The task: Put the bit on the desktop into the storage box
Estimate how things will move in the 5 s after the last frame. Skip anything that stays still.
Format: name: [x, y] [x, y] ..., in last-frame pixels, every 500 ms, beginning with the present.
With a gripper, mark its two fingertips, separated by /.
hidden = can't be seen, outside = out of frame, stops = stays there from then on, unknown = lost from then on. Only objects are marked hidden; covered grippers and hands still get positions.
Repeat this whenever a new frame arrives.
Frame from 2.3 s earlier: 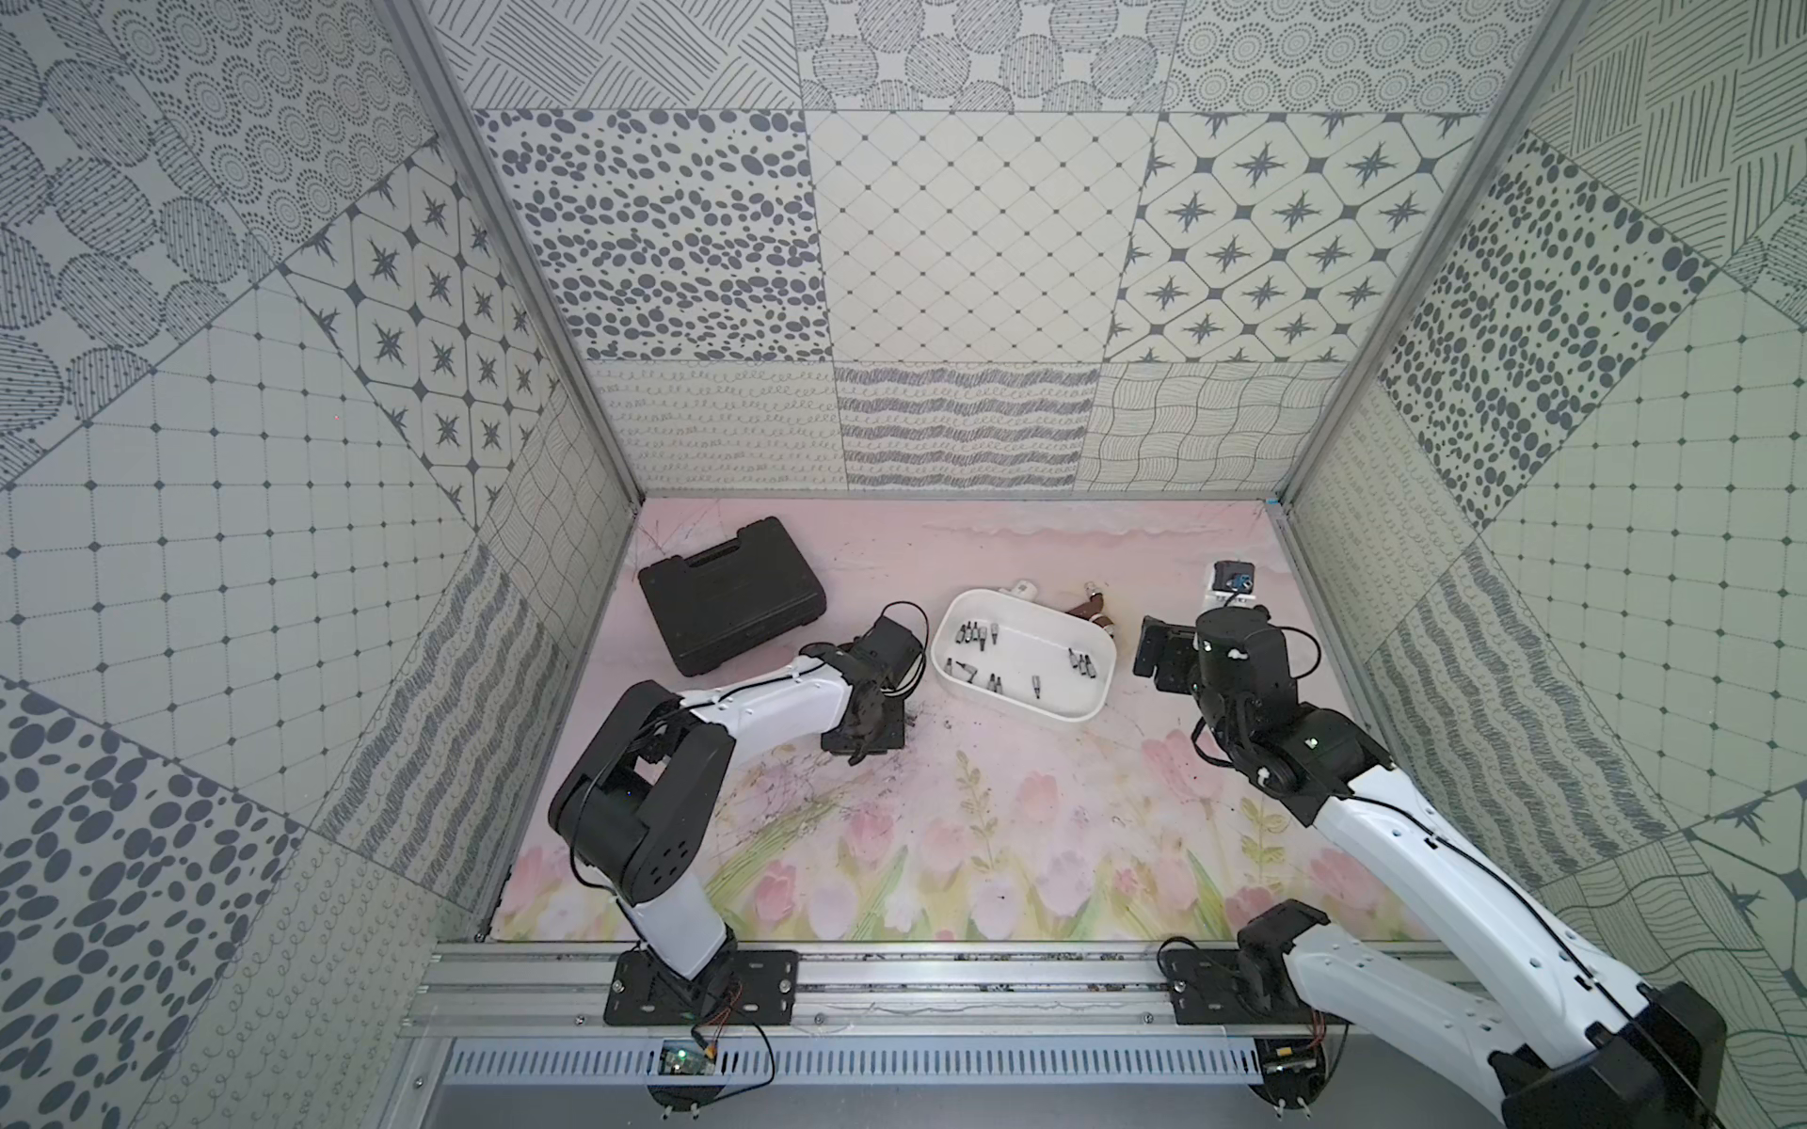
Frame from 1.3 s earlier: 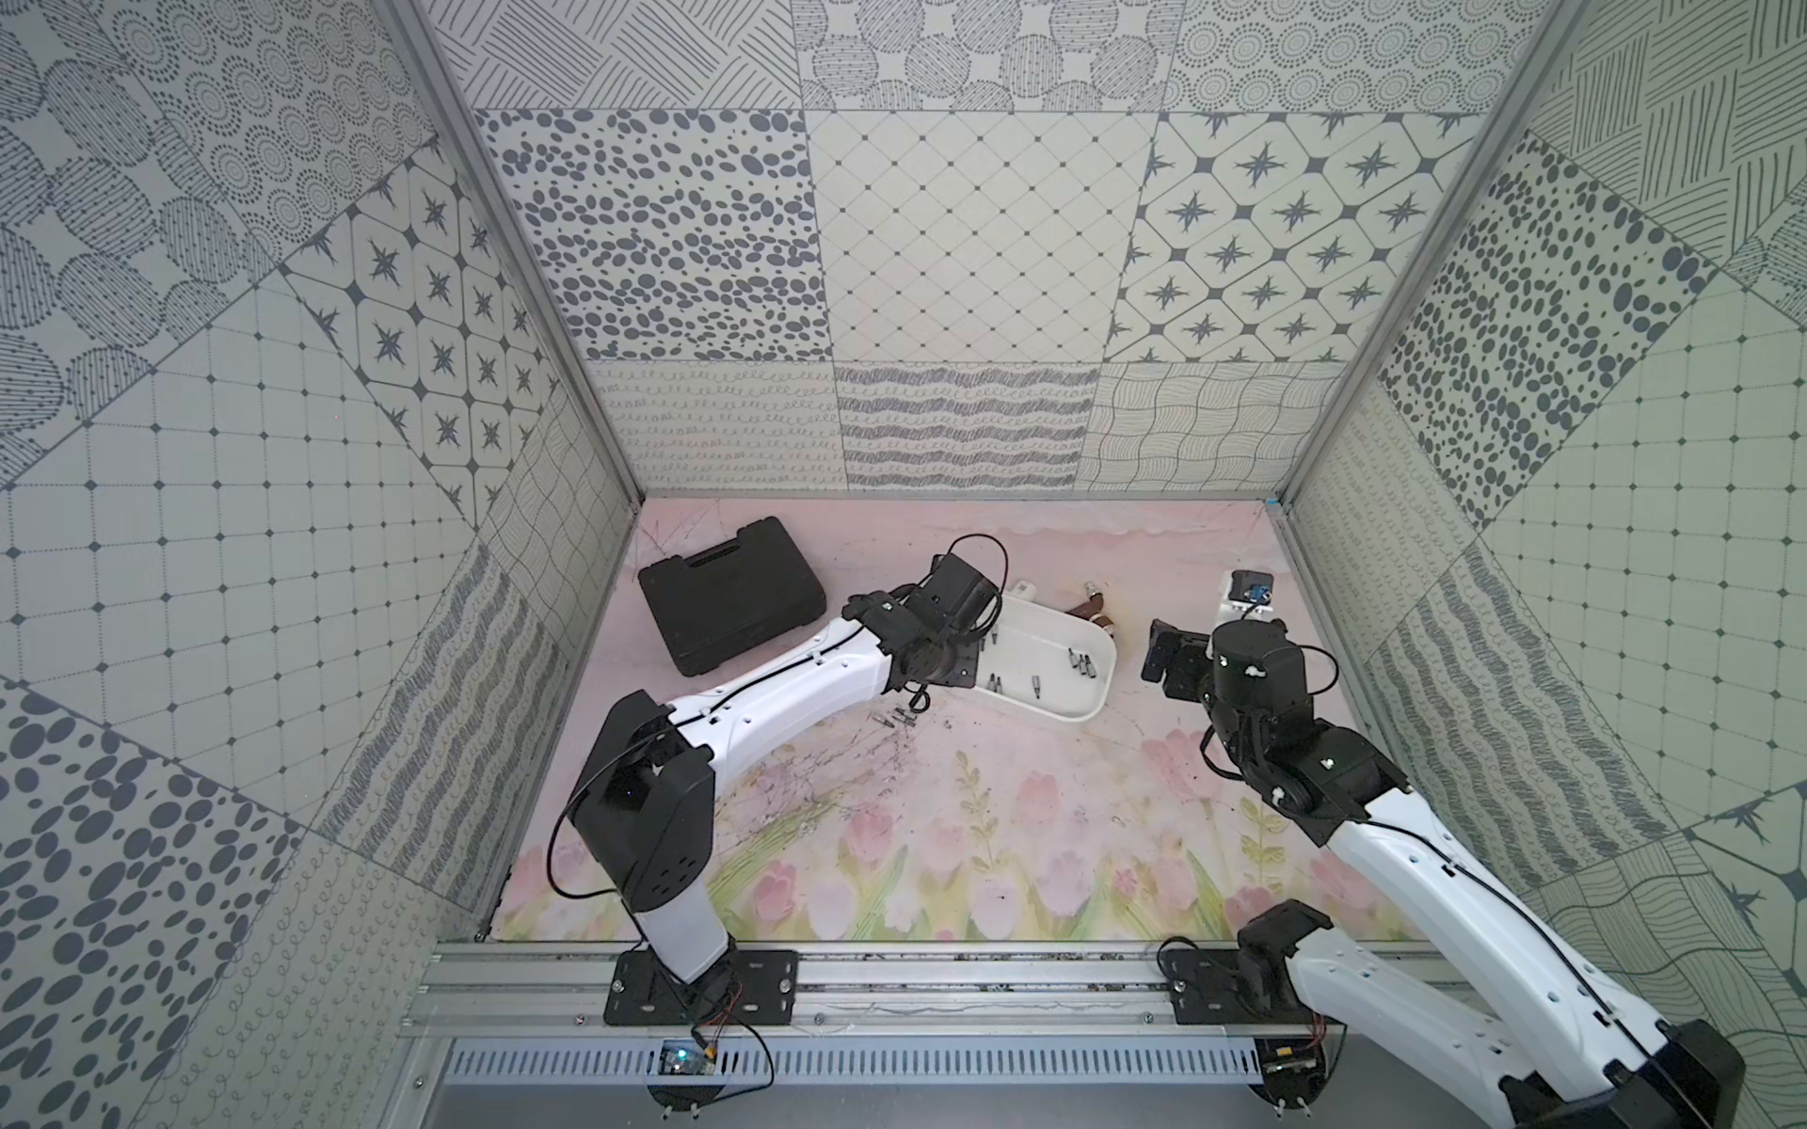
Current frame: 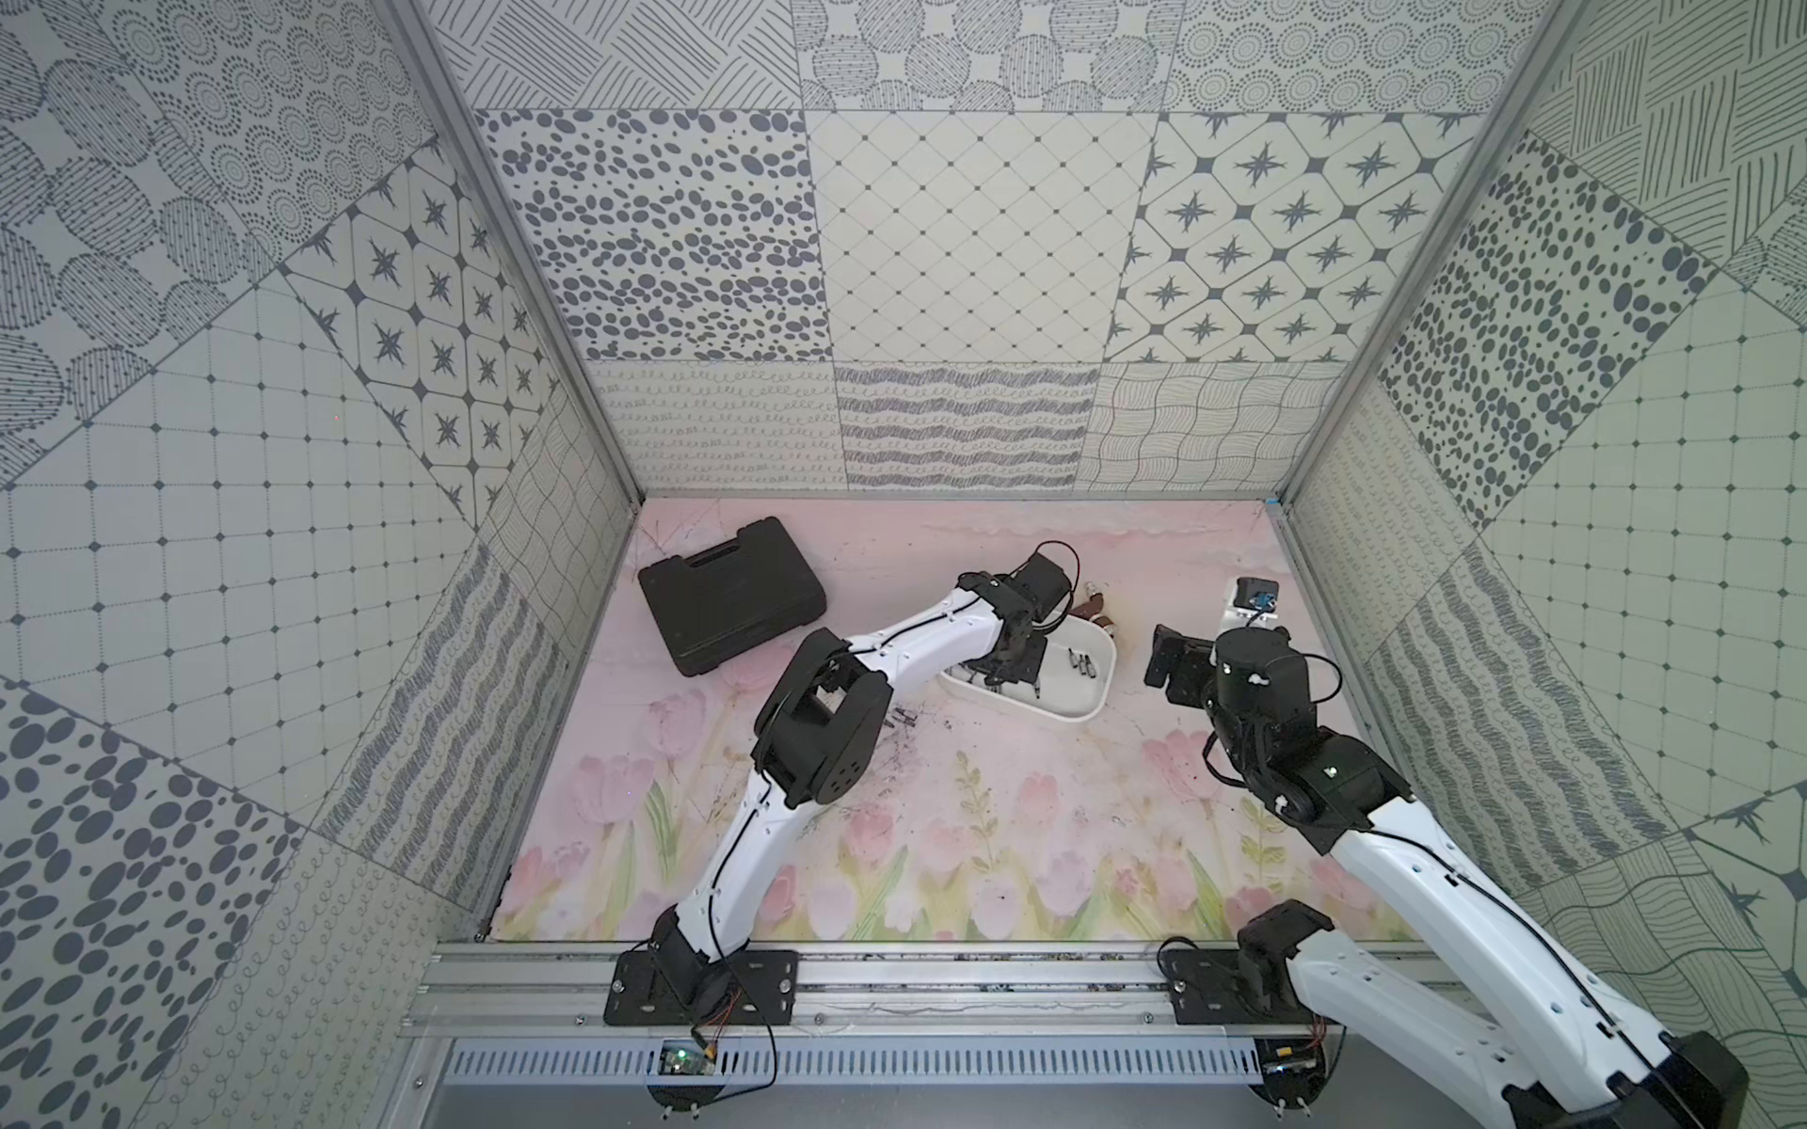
left gripper: [1014, 672]/[1016, 677] [1011, 669]/[1022, 677] [1014, 663]/[1025, 672] [1011, 657]/[1013, 668] [976, 653]/[975, 667] [920, 662]/[924, 675] [878, 697]/[887, 703] [881, 708]/[892, 711] stops

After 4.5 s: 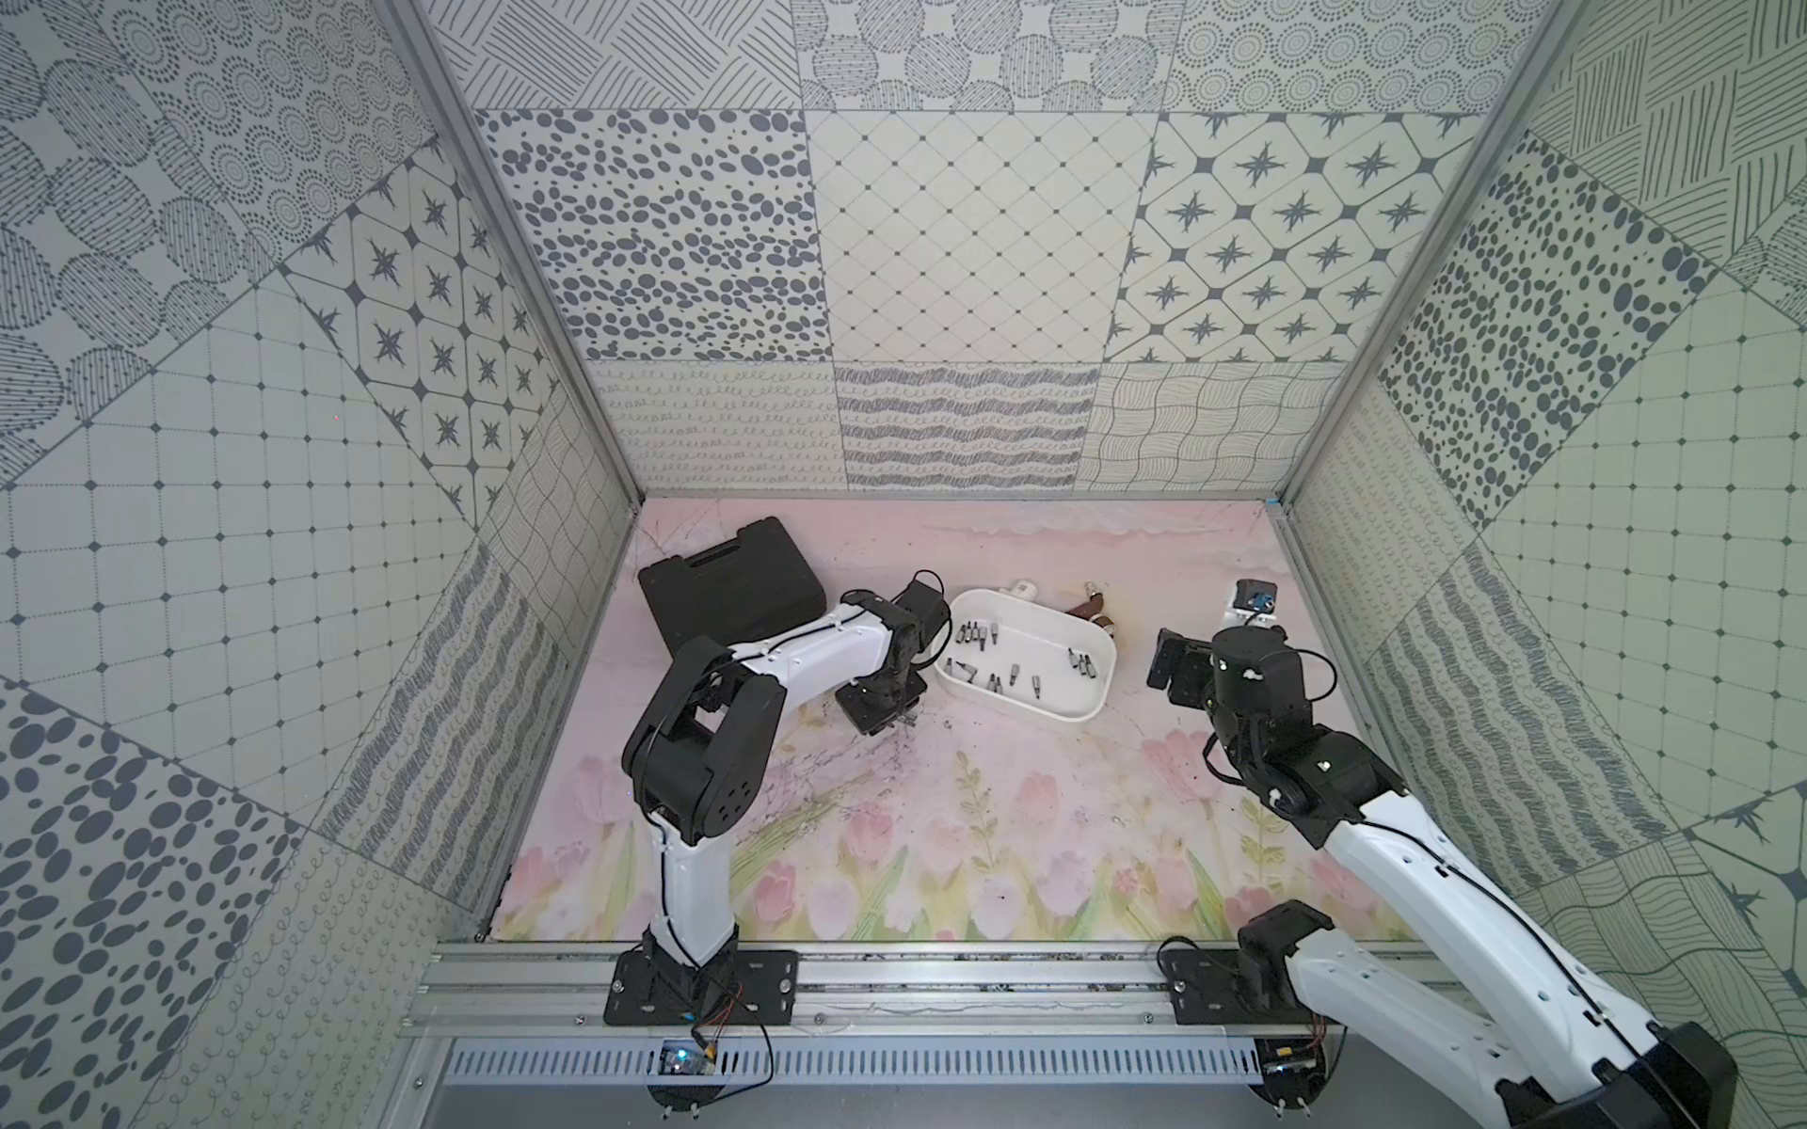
left gripper: [884, 711]/[895, 717] [885, 713]/[894, 717] [887, 714]/[892, 717] [894, 697]/[899, 701] [906, 672]/[909, 677] [979, 624]/[979, 632] [1009, 628]/[1012, 634] [1019, 650]/[1025, 653] [1017, 660]/[1023, 663] stops

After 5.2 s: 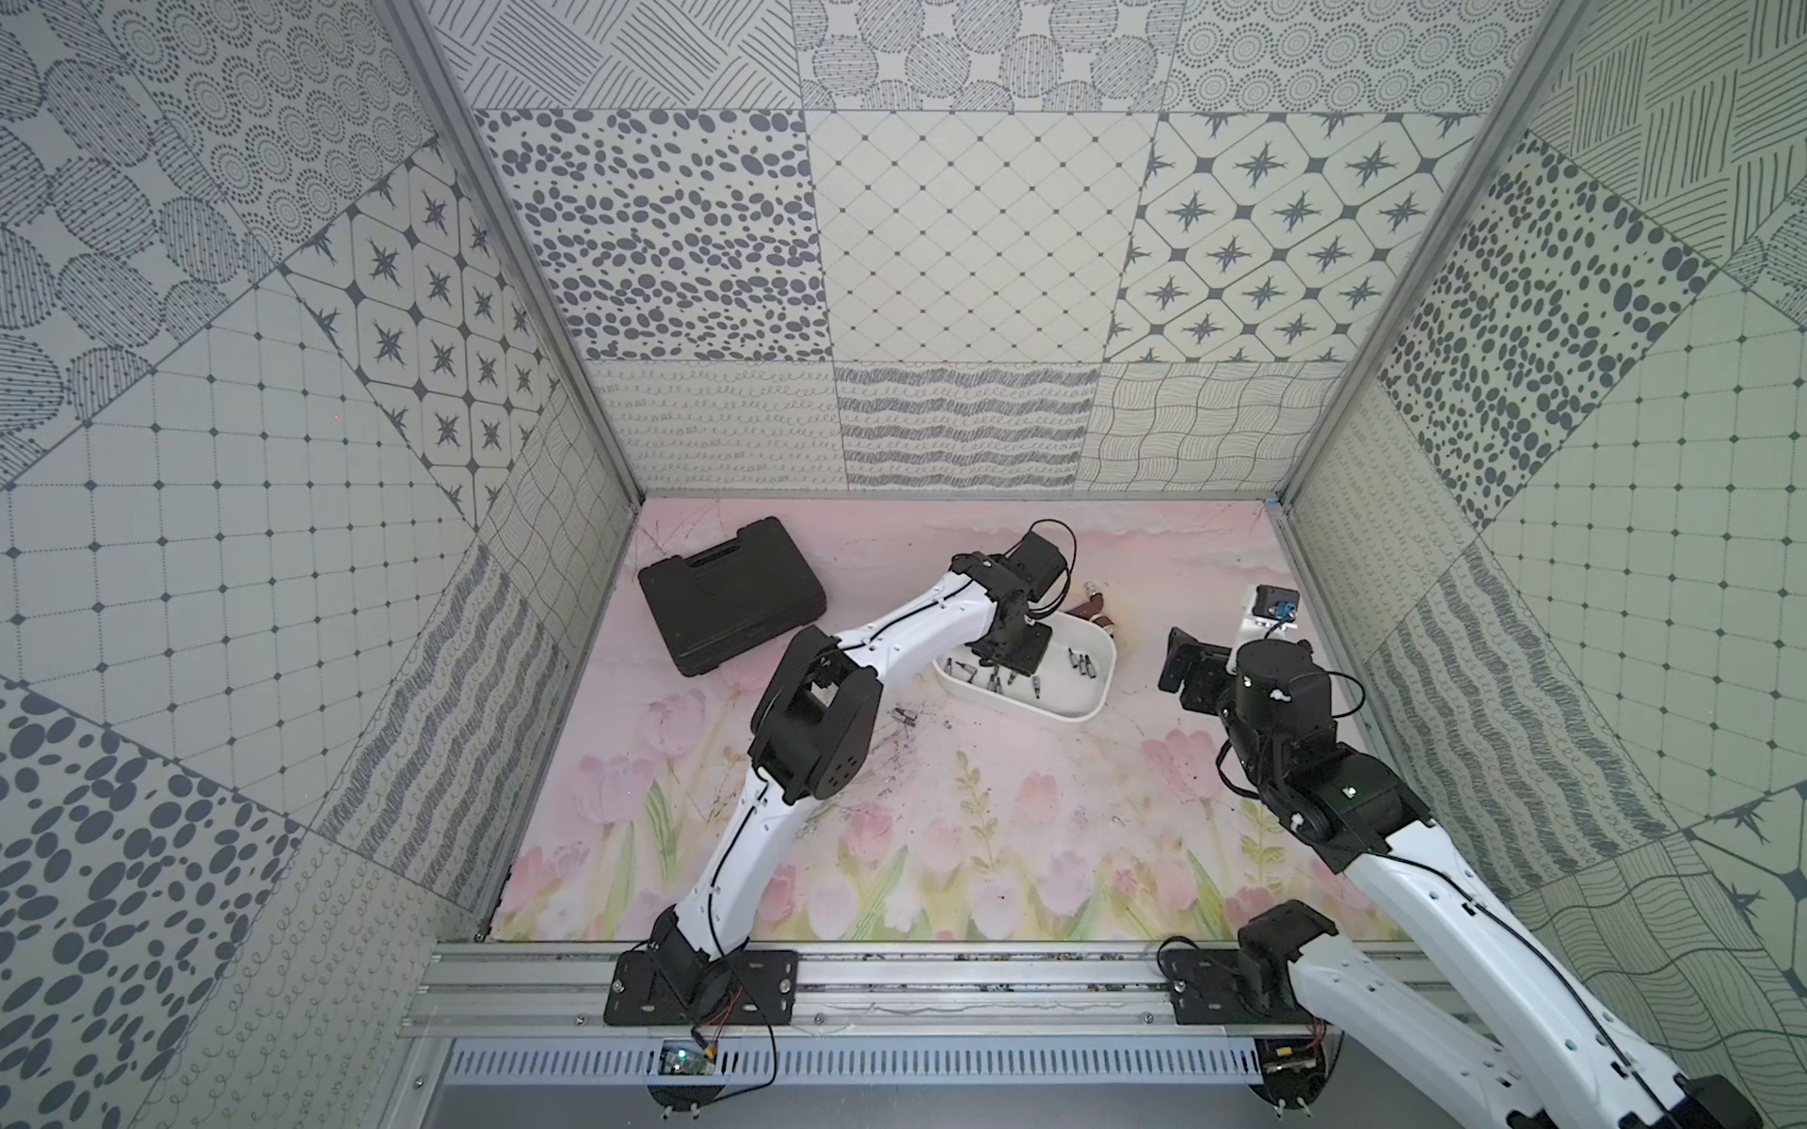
left gripper: [1011, 660]/[1025, 669] [1011, 658]/[1014, 672] [940, 652]/[940, 666] [867, 666]/[872, 680] [822, 680]/[830, 692] [808, 683]/[816, 694] stops
right gripper: [1158, 686]/[1175, 629] [1139, 689]/[1140, 632] [1104, 677]/[1090, 627] [1019, 703]/[1002, 666] [954, 717]/[937, 694] [909, 723]/[898, 708] stops

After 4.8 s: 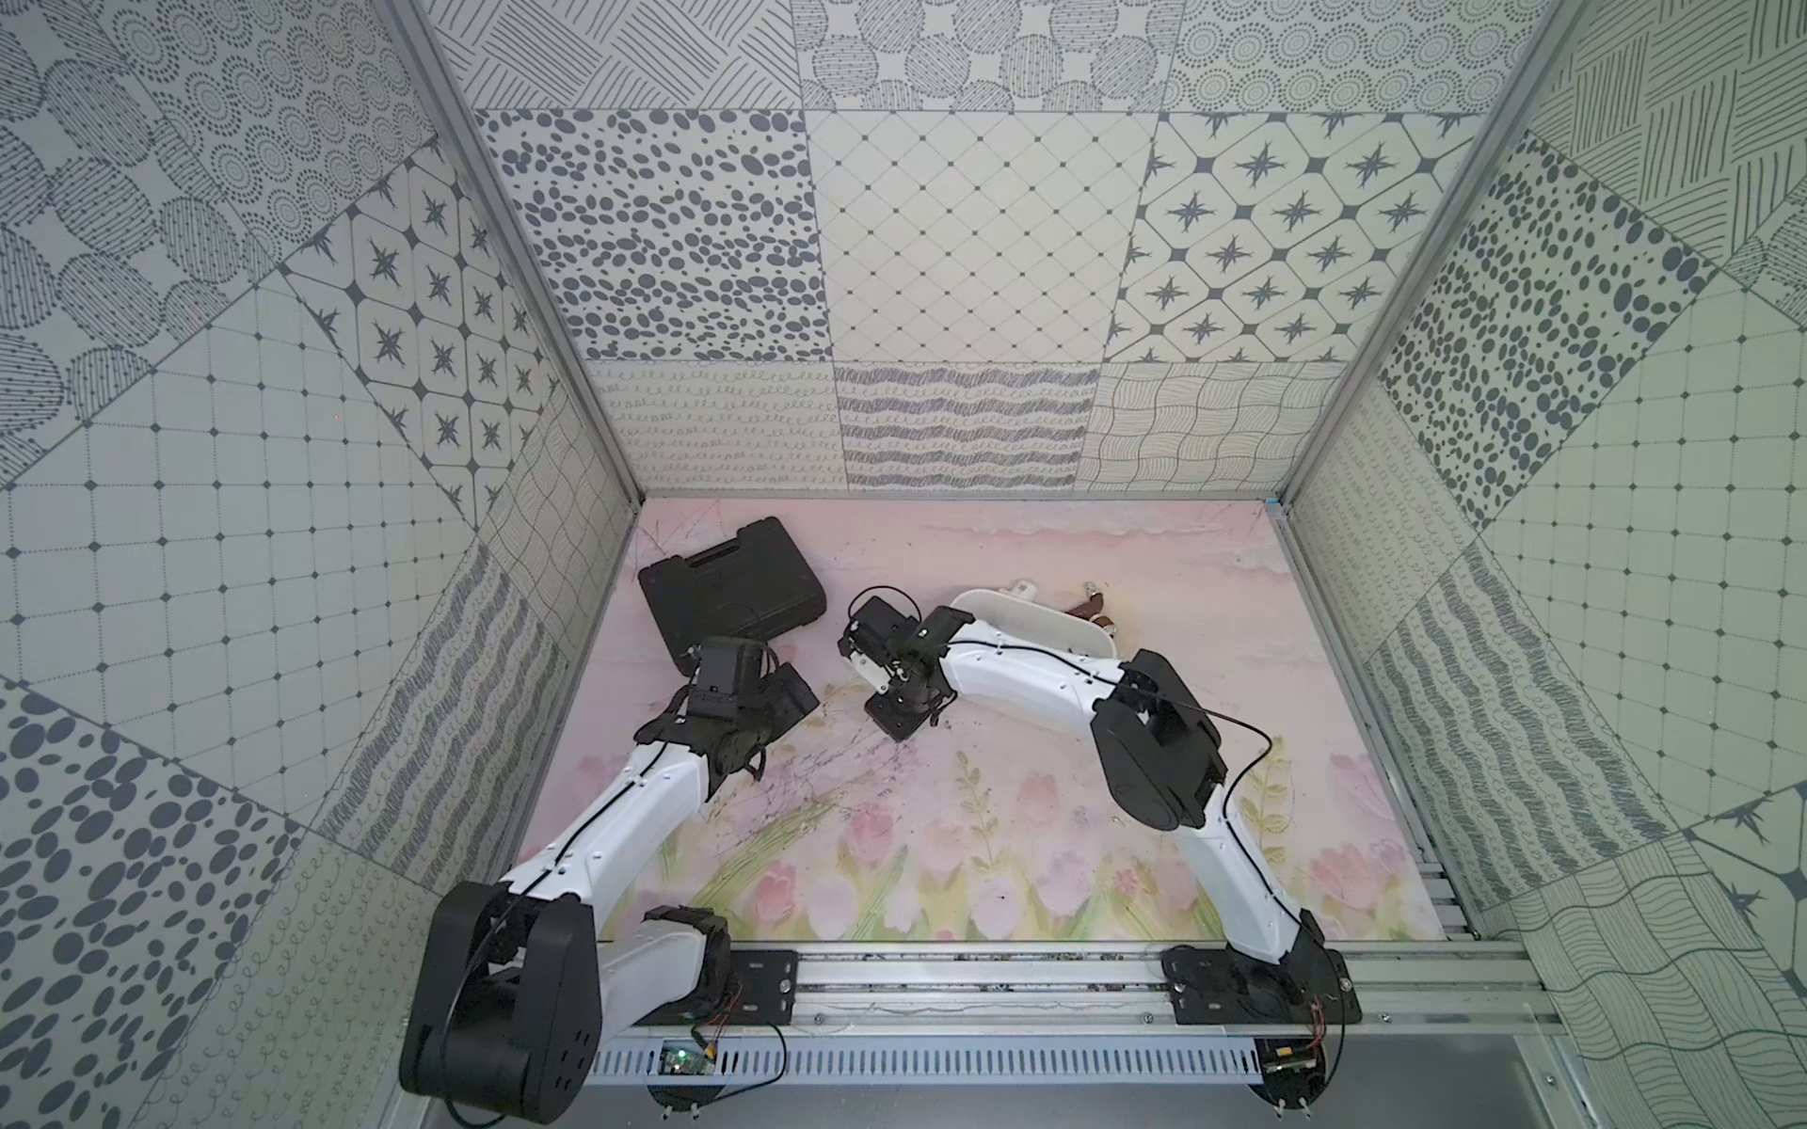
right gripper: [901, 728]/[892, 717] [901, 728]/[893, 719] [901, 728]/[894, 721] [901, 728]/[895, 723] [901, 728]/[897, 723] [910, 710]/[907, 704] [951, 669]/[948, 664] [1021, 659]/[1016, 657] stops

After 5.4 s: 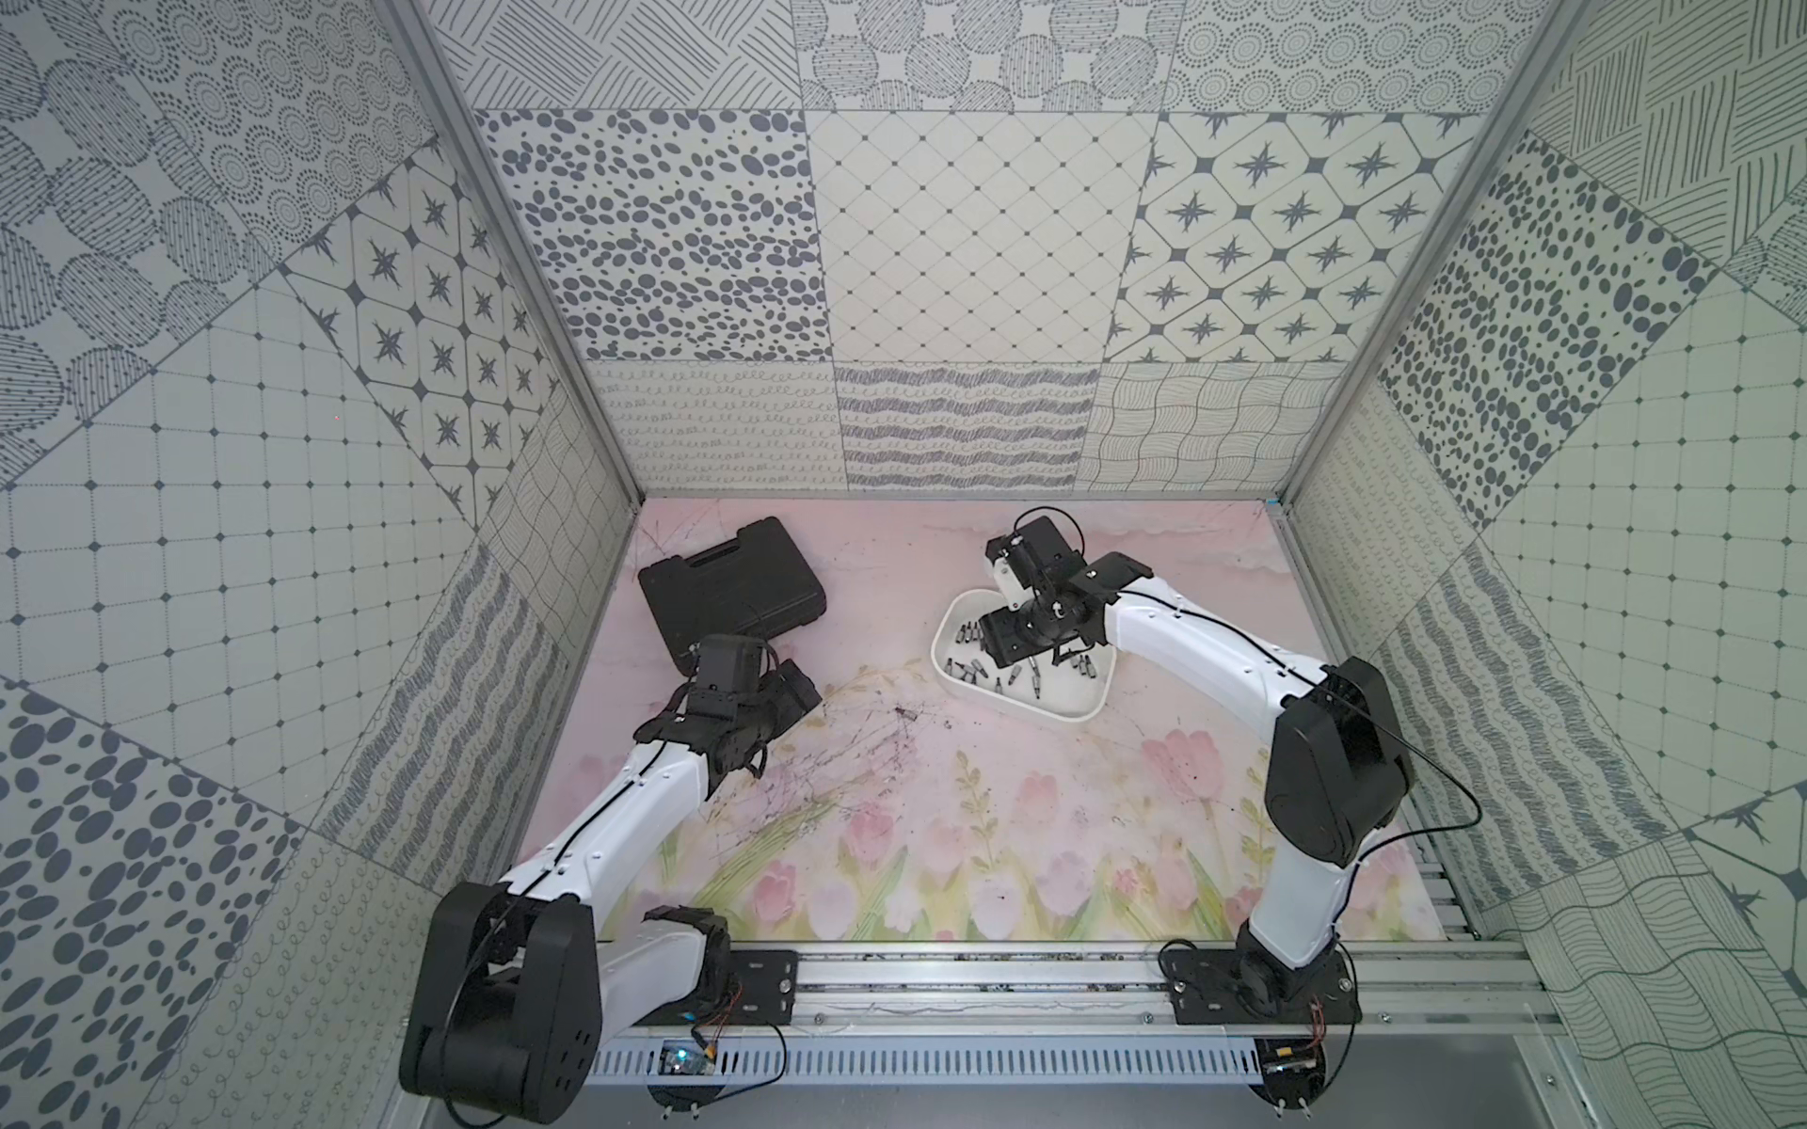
right gripper: [1002, 655]/[994, 644] [923, 686]/[912, 672] [901, 711]/[892, 700] [904, 717]/[896, 705] [907, 719]/[898, 708] [909, 718]/[900, 708] [907, 715]/[901, 711] [906, 714]/[901, 711] [904, 704]/[898, 702] [967, 685]/[962, 683] [1047, 666]/[1042, 666]

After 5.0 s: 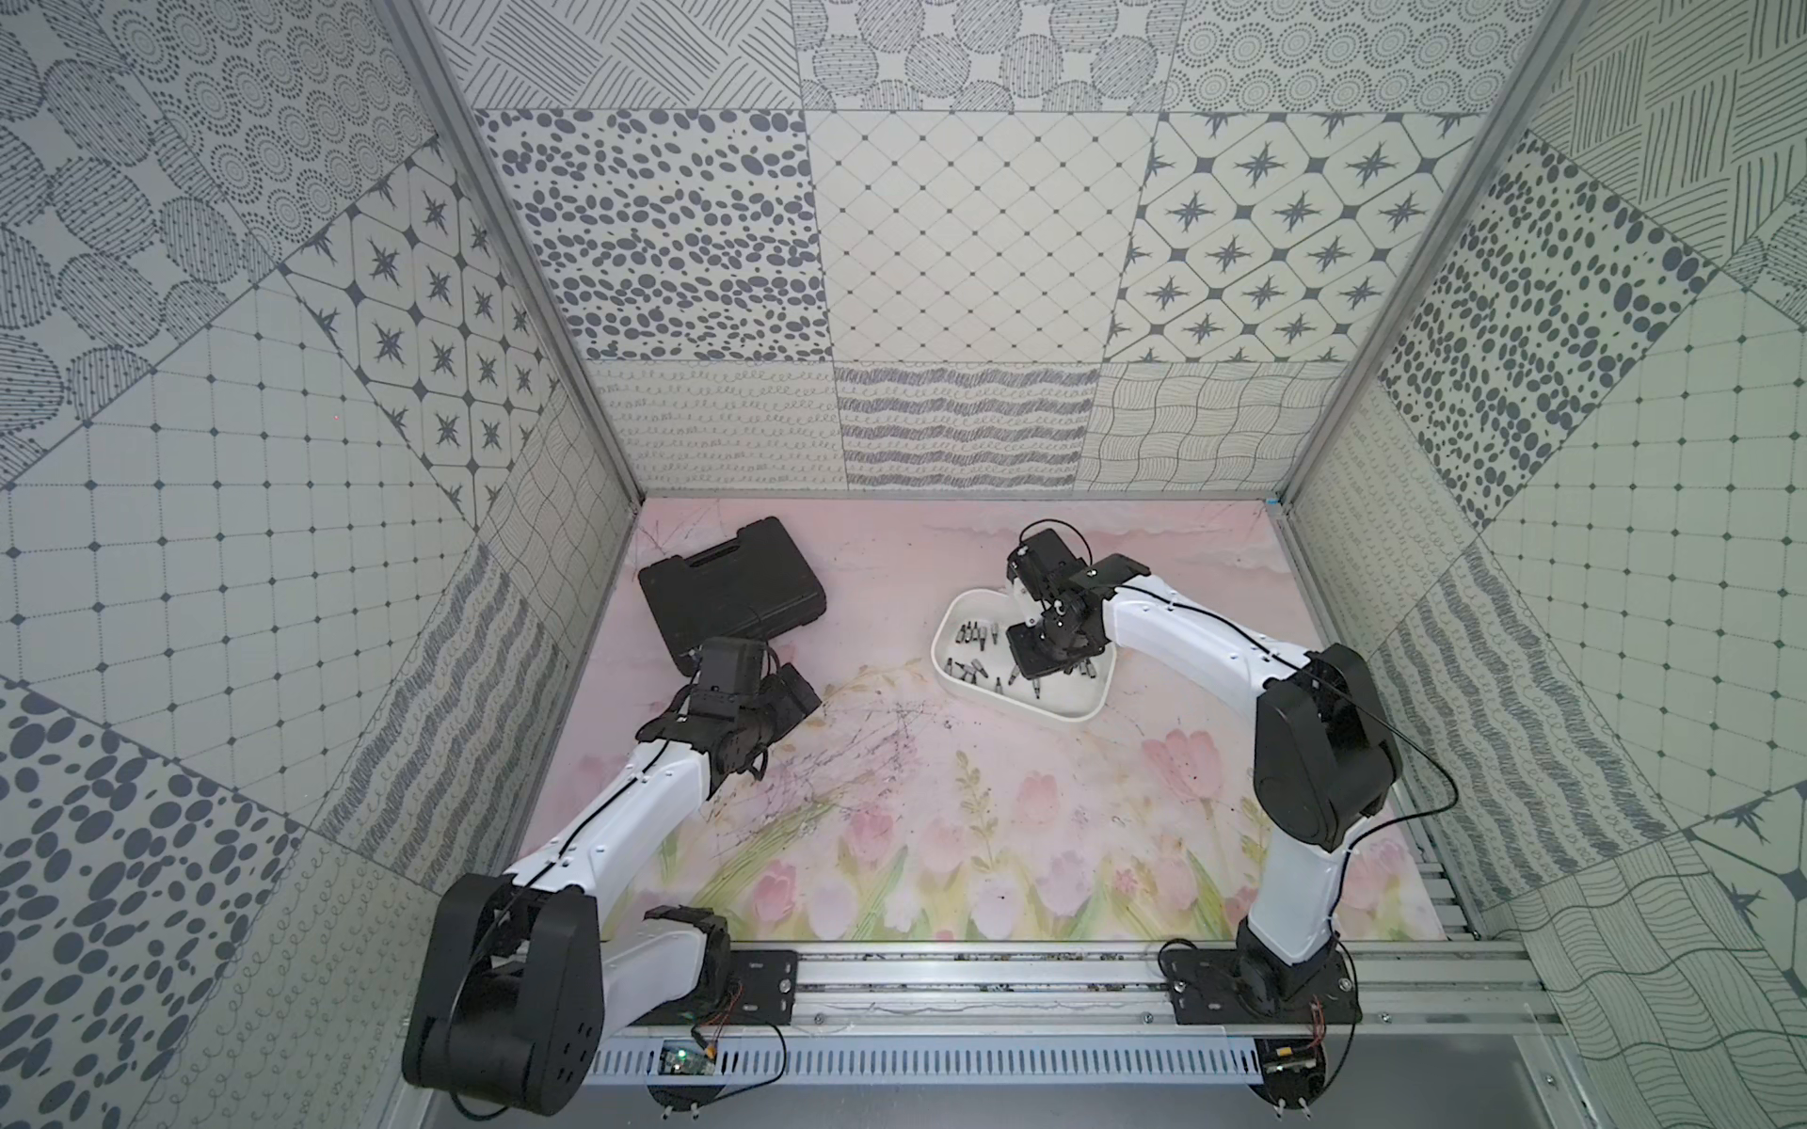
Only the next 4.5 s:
left gripper: [805, 686]/[813, 697] [805, 686]/[813, 697] [805, 686]/[813, 697] [805, 686]/[813, 697] [800, 675]/[813, 690] [785, 656]/[804, 682] [768, 657]/[790, 689] [757, 672]/[782, 708] stops
right gripper: [1048, 666]/[1042, 666] [1060, 666]/[1054, 668] [1070, 666]/[1059, 671] [1068, 664]/[1056, 669] [1074, 638]/[1067, 624] [1130, 662]/[1136, 615] [1186, 703]/[1211, 649] [1189, 739]/[1214, 692] [1160, 725]/[1175, 675] [1143, 708]/[1146, 658]

